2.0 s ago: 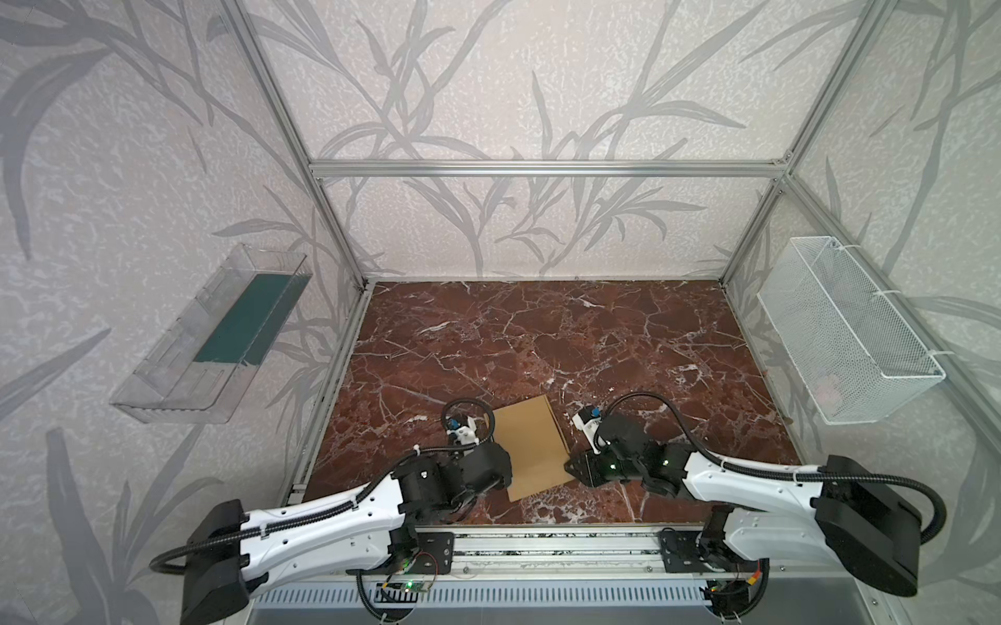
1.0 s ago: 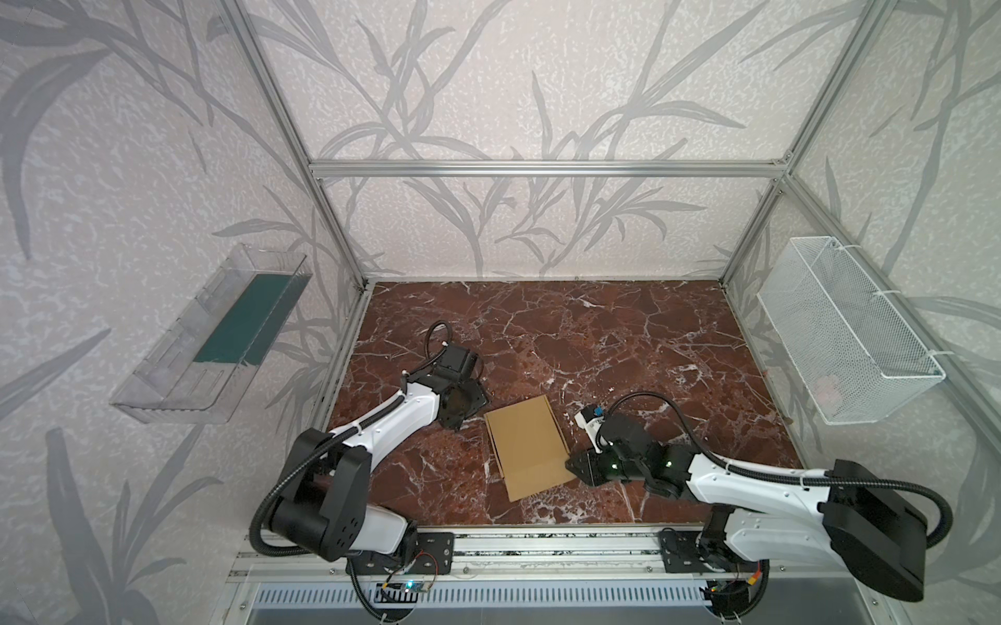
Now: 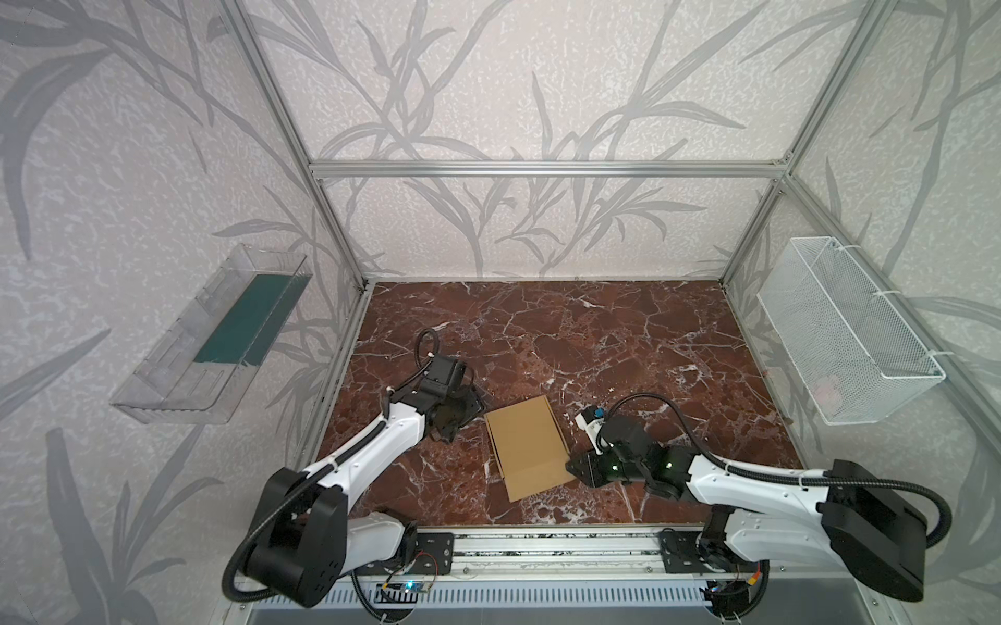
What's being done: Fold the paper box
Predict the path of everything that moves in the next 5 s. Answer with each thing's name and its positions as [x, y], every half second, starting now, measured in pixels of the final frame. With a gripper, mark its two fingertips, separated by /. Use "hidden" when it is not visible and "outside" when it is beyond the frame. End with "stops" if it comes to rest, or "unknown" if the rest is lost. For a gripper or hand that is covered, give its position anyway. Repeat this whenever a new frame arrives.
robot's left gripper: [463, 420]/[484, 404] [478, 467]/[497, 455] [490, 483]/[507, 475] [497, 481]/[512, 474] [501, 488]/[514, 482] stops

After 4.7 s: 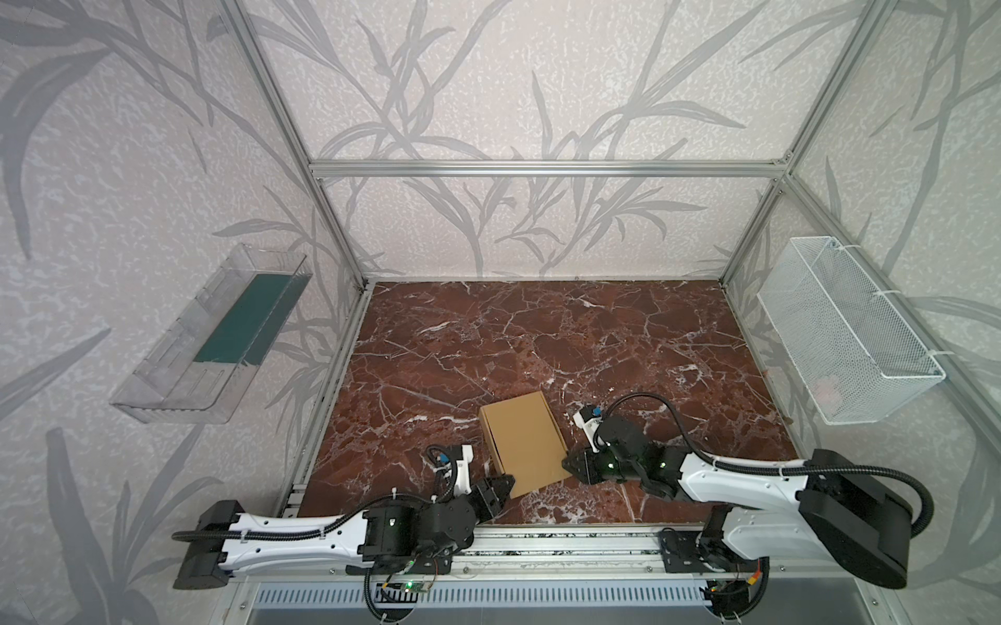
brown cardboard box: [524, 442] [522, 444] [522, 446] [522, 447] [522, 447] [528, 446] [552, 438] [571, 433] stops
robot's left gripper: [504, 484]/[511, 481] [505, 488]/[513, 483] [478, 499]/[494, 493] [450, 489]/[472, 481] [447, 474]/[468, 464] [459, 462]/[480, 453] [493, 436]/[514, 429] [512, 417]/[533, 410] [503, 440]/[525, 432] [518, 460]/[537, 453] [530, 462]/[547, 455]
robot's right gripper: [562, 465]/[567, 464] [564, 466]/[569, 465] [566, 467]/[572, 466] [562, 444]/[570, 441] [546, 427]/[554, 423] [547, 429]/[554, 425] [572, 425]/[579, 422] [593, 421]/[603, 419] [603, 446]/[615, 444] [602, 471]/[613, 470] [598, 469]/[607, 469]

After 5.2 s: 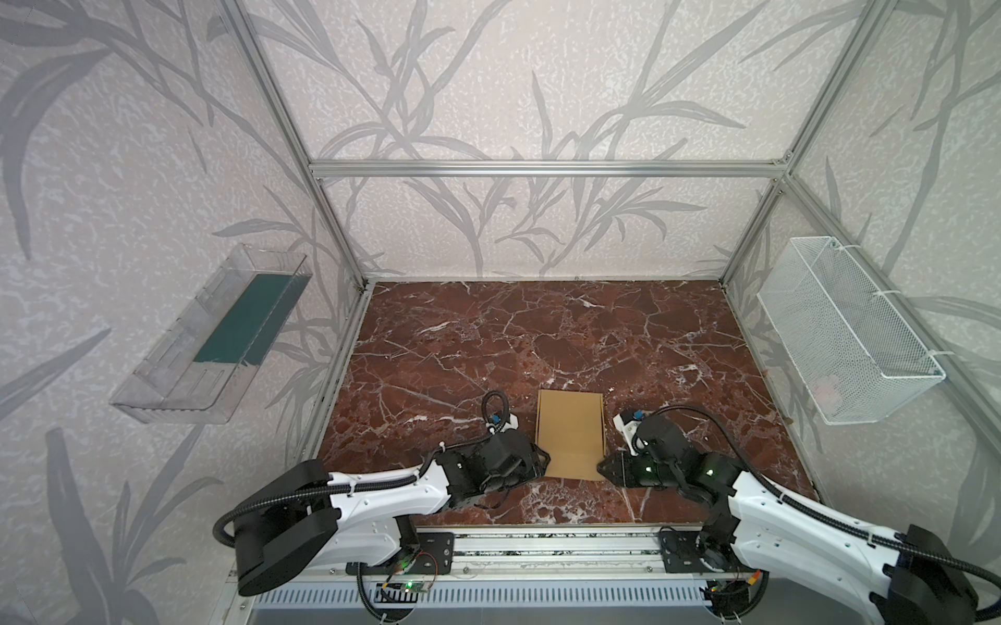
robot's left gripper: [532, 465]/[549, 458] [536, 466]/[551, 460] [537, 469]/[552, 462] [538, 469]/[551, 463] [534, 470]/[547, 464] [536, 468]/[546, 463] [536, 468]/[547, 463] [521, 460]/[541, 455] [515, 381]/[544, 376] [533, 351]/[560, 348] [537, 362]/[563, 360]
robot's right gripper: [597, 469]/[606, 469] [598, 470]/[606, 470] [598, 470]/[605, 471] [599, 469]/[605, 469] [600, 468]/[606, 468] [600, 467]/[606, 467] [600, 466]/[606, 466] [603, 463]/[609, 463] [591, 467]/[597, 466] [573, 470]/[579, 469] [565, 465]/[570, 464]

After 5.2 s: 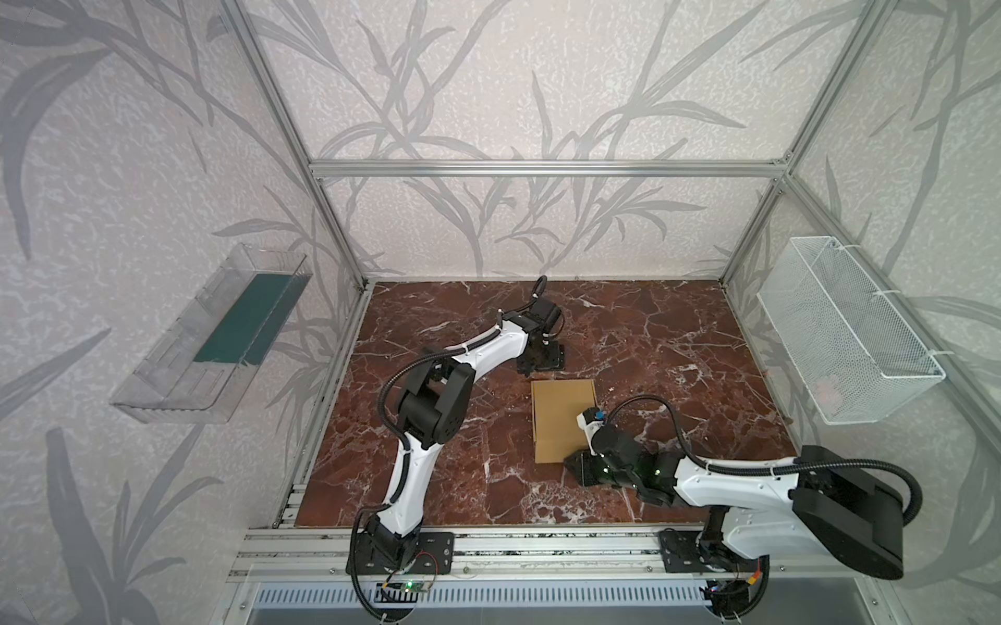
brown cardboard box: [566, 420] [567, 418] [569, 416] [571, 416] [572, 422] [583, 427] [586, 429] stops
robot's left gripper: [536, 369]/[562, 367] [537, 379]/[564, 379] [539, 382]/[566, 381] [541, 380]/[567, 379] [542, 386]/[569, 386] [543, 391]/[569, 392] [543, 394]/[570, 395] stops
robot's right gripper: [564, 462]/[569, 461] [566, 455]/[571, 455] [569, 450]/[573, 449] [576, 445]/[581, 444] [575, 454]/[580, 453] [598, 452]/[604, 453] [631, 456]/[637, 457] [627, 453]/[633, 455] [621, 445]/[627, 446] [624, 453]/[634, 455] [619, 476]/[629, 476]

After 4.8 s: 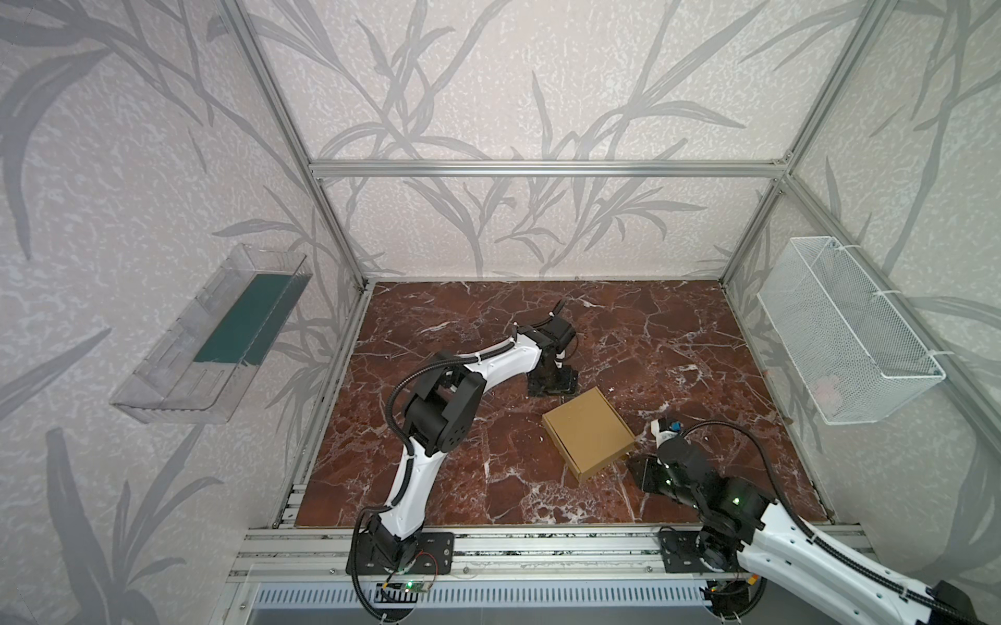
robot's left gripper: [549, 396]/[576, 397] [549, 398]/[575, 398] [547, 403]/[574, 401] [547, 403]/[573, 399] [531, 402]/[558, 397] [516, 357]/[551, 353] [458, 348]/[498, 348] [383, 373]/[423, 360] [375, 377]/[414, 365] [384, 375]/[422, 365] [384, 368]/[422, 358]
robot's right gripper: [628, 463]/[638, 465] [595, 485]/[605, 484] [573, 475]/[583, 474] [568, 470]/[577, 470] [561, 478]/[572, 476] [556, 471]/[577, 457] [628, 375]/[668, 374] [657, 357]/[701, 357] [660, 367]/[700, 369] [652, 363]/[690, 363] [646, 362]/[684, 360]

